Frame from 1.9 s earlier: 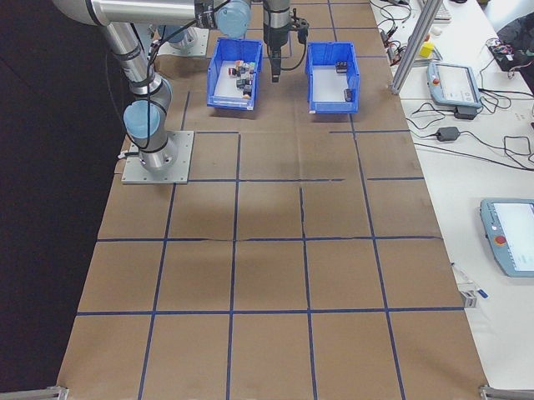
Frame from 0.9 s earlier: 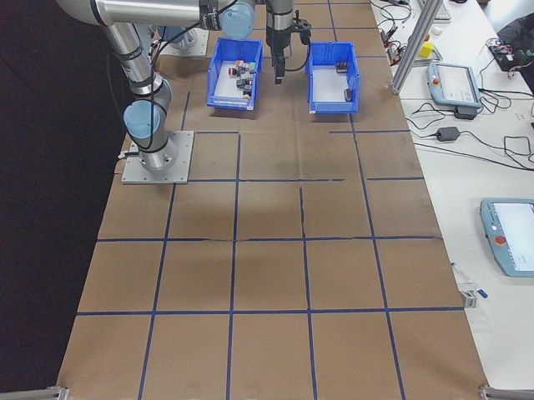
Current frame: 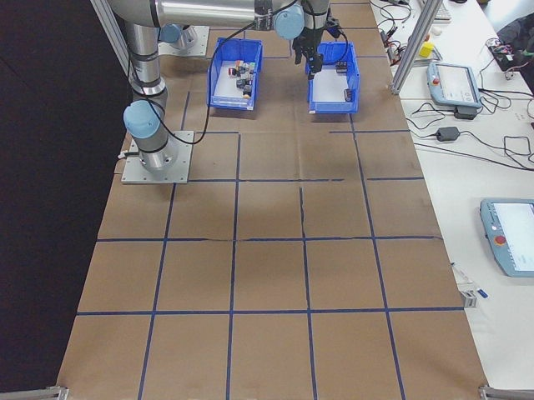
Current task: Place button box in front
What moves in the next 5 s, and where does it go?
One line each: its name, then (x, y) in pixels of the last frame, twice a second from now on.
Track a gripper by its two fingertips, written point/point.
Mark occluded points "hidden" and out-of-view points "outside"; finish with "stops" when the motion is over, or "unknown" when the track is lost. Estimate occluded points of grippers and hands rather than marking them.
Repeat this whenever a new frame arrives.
blue bin with colored buttons: (234, 74) (234, 74) (234, 74) (234, 74) (234, 74) (234, 74) (235, 74) (239, 67) (243, 61) (252, 52) (273, 45)
blue bin with dark cylinders: (332, 78) (332, 78) (332, 78) (332, 78) (332, 78) (332, 78) (333, 78) (346, 88) (360, 98) (366, 113) (355, 135)
robot's left gripper: outside/(264, 6) (238, 11)/(255, 18) (221, 32)/(240, 36) (208, 48)/(228, 52) (204, 54)/(223, 58) (206, 62)/(223, 65) (212, 69)/(216, 69) (216, 66)/(216, 66) (221, 57)/(221, 57) (234, 46)/(234, 46) (251, 43)/(251, 43)
robot's right gripper: (299, 64)/(313, 78) (305, 57)/(325, 65) (301, 50)/(322, 54) (297, 51)/(318, 53) (299, 64)/(317, 65) (307, 70)/(309, 70) (313, 65)/(314, 65) (324, 61)/(325, 61) (340, 79)/(341, 79) (341, 104)/(342, 104) (326, 123)/(328, 123)

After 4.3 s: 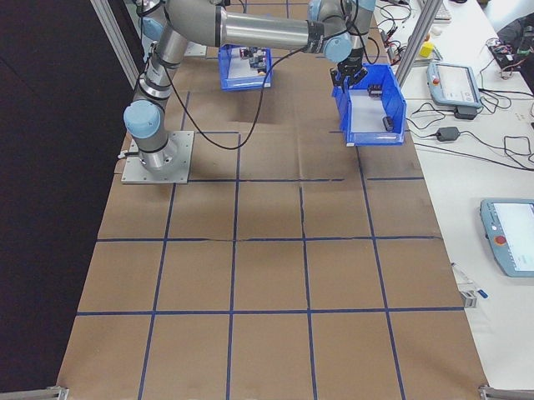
blue bin with colored buttons: (245, 57) (265, 44) (289, 51) (313, 61) (324, 69) (322, 74) (320, 80) stops
blue bin with dark cylinders: (370, 105) (360, 131) (342, 138) (325, 143) (311, 145) (302, 142) (293, 140) (281, 132) (268, 123) (257, 113) (251, 101)
robot's left gripper: (228, 51)/(228, 51) (245, 42)/(245, 42) (270, 48)/(270, 48) (296, 62)/(297, 62) (301, 71)/(307, 71) (300, 69)/(315, 69) (297, 54)/(317, 54) (289, 27)/(306, 35) (291, 7)/(294, 19) outside/(275, 4) outside
robot's right gripper: (343, 95)/(345, 95) (332, 118)/(334, 118) (310, 128)/(312, 128) (291, 129)/(293, 129) (279, 127)/(281, 127) (270, 126)/(271, 126) (265, 124)/(267, 124) (254, 120)/(255, 121) (242, 110)/(244, 110) (233, 98)/(235, 98) (227, 85)/(229, 85)

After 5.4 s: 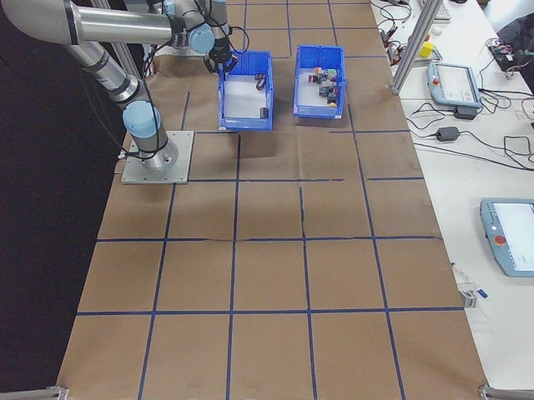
robot's right gripper: (222, 79)/(224, 79) (222, 77)/(224, 77) (214, 76)/(232, 76) (213, 73)/(234, 73) (218, 62)/(239, 63) (238, 61)/(260, 66) (261, 71)/(278, 82) (273, 71)/(277, 87) (272, 63)/(269, 80) (277, 59)/(273, 77) (278, 59)/(274, 76)

